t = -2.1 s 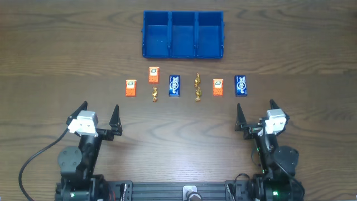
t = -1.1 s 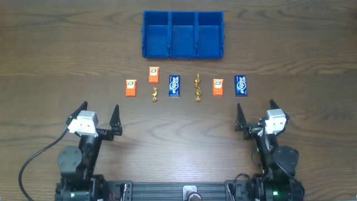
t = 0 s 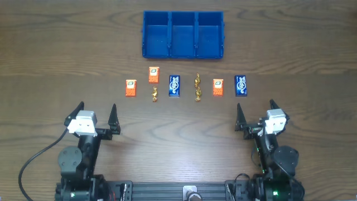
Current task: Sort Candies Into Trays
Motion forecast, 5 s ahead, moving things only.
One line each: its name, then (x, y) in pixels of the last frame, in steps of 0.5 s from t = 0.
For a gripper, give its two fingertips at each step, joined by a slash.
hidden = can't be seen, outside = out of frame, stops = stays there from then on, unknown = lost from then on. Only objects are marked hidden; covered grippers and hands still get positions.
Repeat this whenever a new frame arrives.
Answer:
orange Tic Tac box: (131, 88) (131, 88) (131, 88) (131, 88) (131, 88) (131, 88) (131, 88) hidden hidden hidden (156, 44)
robot's left gripper: (88, 98)/(118, 103) (79, 94)/(111, 97) (107, 59)/(134, 62) (123, 78)/(146, 80) (124, 82)/(147, 84) (127, 83)/(141, 85) (130, 82)/(138, 82) (145, 13)/(155, 13) (154, 23)/(162, 24) (150, 21)/(169, 23) (145, 24)/(172, 26)

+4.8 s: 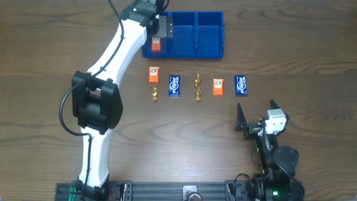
orange Tic Tac box: (154, 75) (154, 75) (154, 75) hidden hidden hidden hidden hidden hidden (157, 45) (157, 45)
robot's left gripper: (146, 23)/(172, 24) (148, 43)/(175, 45) (148, 67)/(172, 68) (147, 72)/(168, 72) (154, 73)/(163, 72) (155, 68)/(163, 68) (155, 12)/(164, 12) (154, 27)/(162, 27) (155, 25)/(164, 26) (149, 25)/(172, 26) (204, 44)/(228, 47)

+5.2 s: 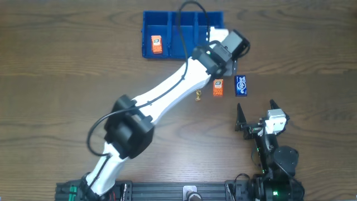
orange Tic Tac box: (218, 87) (218, 87) hidden hidden hidden hidden hidden hidden hidden hidden (155, 42)
robot's left gripper: (211, 59)/(234, 61) (215, 81)/(236, 83) (216, 84)/(233, 86) (220, 85)/(228, 86) (218, 83)/(226, 83) (181, 20)/(191, 19) (155, 15)/(164, 14) (156, 24)/(165, 24) (154, 24)/(163, 24) (151, 26)/(168, 27) (144, 13)/(171, 13)

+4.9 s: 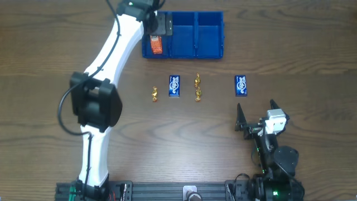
robot's left gripper: (146, 21)/(172, 21) outside (69, 45)/(107, 44) (55, 92)/(89, 87) (80, 99)/(110, 99) (89, 98)/(119, 104) stops
robot's right gripper: (240, 104)/(270, 100) (240, 104)/(270, 100) (240, 104)/(270, 100) (240, 104)/(270, 100) (240, 104)/(270, 100) (240, 104)/(270, 100) (240, 104)/(270, 100) (240, 104)/(270, 100) (243, 96)/(275, 92) (241, 66)/(271, 66) (232, 79)/(256, 80)

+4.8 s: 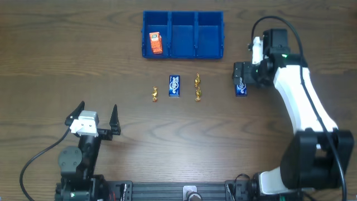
blue Eclipse mint tin: (240, 85) (240, 85) (240, 85) (240, 85) hidden hidden hidden hidden hidden hidden (186, 43)
robot's right gripper: (234, 75)/(260, 75) (228, 83)/(252, 83) (230, 86)/(252, 86) (238, 85)/(245, 85) (235, 66)/(243, 65) (198, 24)/(207, 24) (179, 33)/(187, 32) (178, 32)/(186, 31) (170, 32)/(196, 30) (164, 69)/(190, 68) (163, 84)/(188, 84)

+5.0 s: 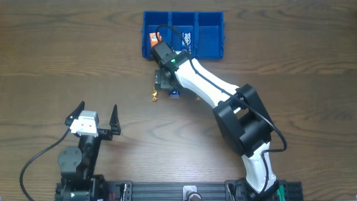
blue Eclipse mint tin: (175, 86) (175, 86) (175, 86) (175, 86) (175, 86) hidden hidden hidden hidden hidden (186, 47)
robot's right gripper: (163, 84)/(188, 84) (169, 83)/(183, 83) (169, 84)/(184, 84) (170, 85)/(182, 85) (172, 84)/(179, 84) (172, 28)/(182, 28) (184, 20)/(193, 20) (182, 28)/(191, 27) (173, 28)/(198, 26) (161, 47)/(190, 43) (143, 88)/(169, 84)

